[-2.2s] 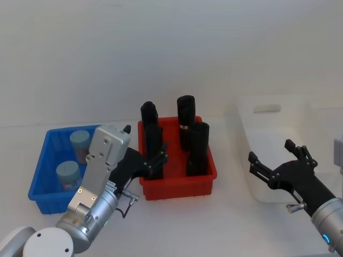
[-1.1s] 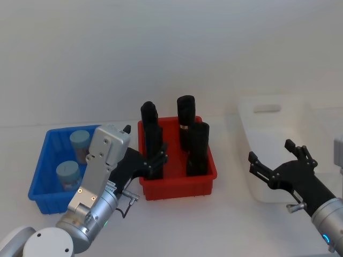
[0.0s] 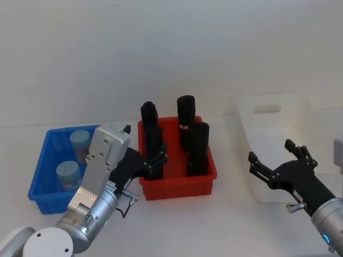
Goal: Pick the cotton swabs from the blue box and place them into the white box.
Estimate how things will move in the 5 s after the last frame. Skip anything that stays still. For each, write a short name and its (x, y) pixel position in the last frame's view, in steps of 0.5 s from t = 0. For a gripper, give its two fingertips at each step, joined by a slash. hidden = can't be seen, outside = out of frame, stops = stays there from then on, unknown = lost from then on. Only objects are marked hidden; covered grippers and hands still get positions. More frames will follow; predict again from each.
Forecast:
cotton swab jar with light blue lid: (69, 176) (69, 176) hidden hidden (69, 176) (69, 176) (69, 175) (67, 173) (77, 154) (100, 137) (132, 130)
robot's left gripper: (128, 130)/(163, 146) (116, 130)/(150, 146) (96, 136)/(130, 147) (72, 144)/(105, 150) (57, 152)/(88, 156) (51, 161)/(82, 164) (50, 167)/(79, 168) (56, 164)/(76, 164) (66, 141)/(87, 144) (89, 120)/(109, 126) (124, 110)/(143, 120)

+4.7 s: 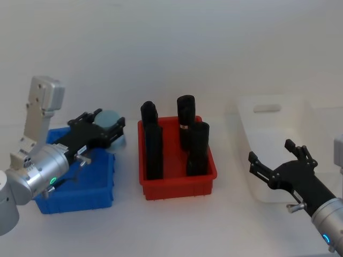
cotton swab jar with light blue lid: (110, 131) (146, 128) (170, 130) (183, 132) (187, 133) (188, 133) (188, 133) (188, 133) (188, 133) stops
robot's left gripper: (102, 114)/(122, 122) (138, 109)/(157, 120) (170, 110)/(187, 123) (180, 111)/(197, 125) (183, 111)/(200, 126) (184, 111)/(201, 126) (184, 111)/(201, 126) (184, 111)/(201, 126) (184, 111)/(201, 126) (183, 111)/(202, 127) (179, 108)/(205, 130)
robot's right gripper: (251, 155)/(286, 143) (251, 155)/(286, 143) (251, 155)/(286, 143) (249, 156)/(284, 143) (224, 162)/(256, 145) (203, 163)/(234, 143) (190, 156)/(221, 135) (179, 151)/(209, 129) (170, 149)/(196, 130) (166, 149)/(184, 135) (164, 150)/(182, 136)

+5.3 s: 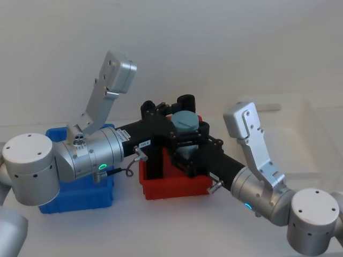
cotton swab jar with light blue lid: (185, 135) (212, 126) (261, 115) (300, 120) (312, 130) (309, 158) (305, 174) (305, 174) (305, 174) hidden hidden
robot's left gripper: (179, 108)/(205, 130) (179, 108)/(205, 130) (179, 108)/(205, 130) (179, 108)/(205, 130) (179, 108)/(205, 130) (179, 108)/(205, 130) (179, 108)/(205, 130) (179, 108)/(205, 130) (168, 114)/(196, 135) (154, 120)/(184, 139) (139, 126)/(172, 144)
robot's right gripper: (169, 149)/(187, 135) (195, 137)/(214, 126) (243, 124)/(264, 117) (285, 127)/(307, 123) (297, 137)/(318, 134) (294, 141)/(325, 137) (296, 137)/(330, 133) (298, 135)/(331, 131) (284, 140)/(317, 133) (264, 148)/(299, 138) (251, 155)/(286, 143)

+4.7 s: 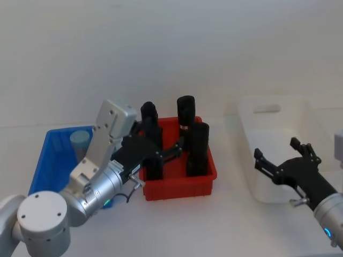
robot's left gripper: (148, 122)/(179, 141) (133, 128)/(167, 145) (128, 130)/(163, 146) stops
robot's right gripper: (256, 152)/(291, 141) (251, 155)/(286, 143) (251, 155)/(286, 143) (251, 155)/(286, 143) (251, 155)/(286, 143) (250, 156)/(285, 143) (240, 158)/(272, 144) (221, 156)/(250, 140) (202, 156)/(228, 139) (191, 156)/(215, 138) (186, 150)/(209, 132)

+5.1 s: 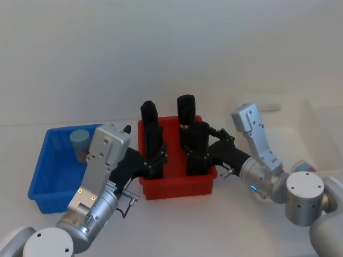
black cylindrical roll: (198, 149) (198, 148) (198, 147) (202, 130) (216, 110) (243, 101) (270, 107) (278, 131) (286, 155) (283, 158) (281, 157)
robot's right gripper: (185, 148)/(209, 131) (186, 142)/(204, 129) (189, 136)/(201, 128) (194, 116)/(205, 109) (211, 92)/(223, 86) (241, 82)/(254, 77) (271, 88)/(285, 84) (274, 97)/(297, 91) (270, 102)/(306, 92) stops

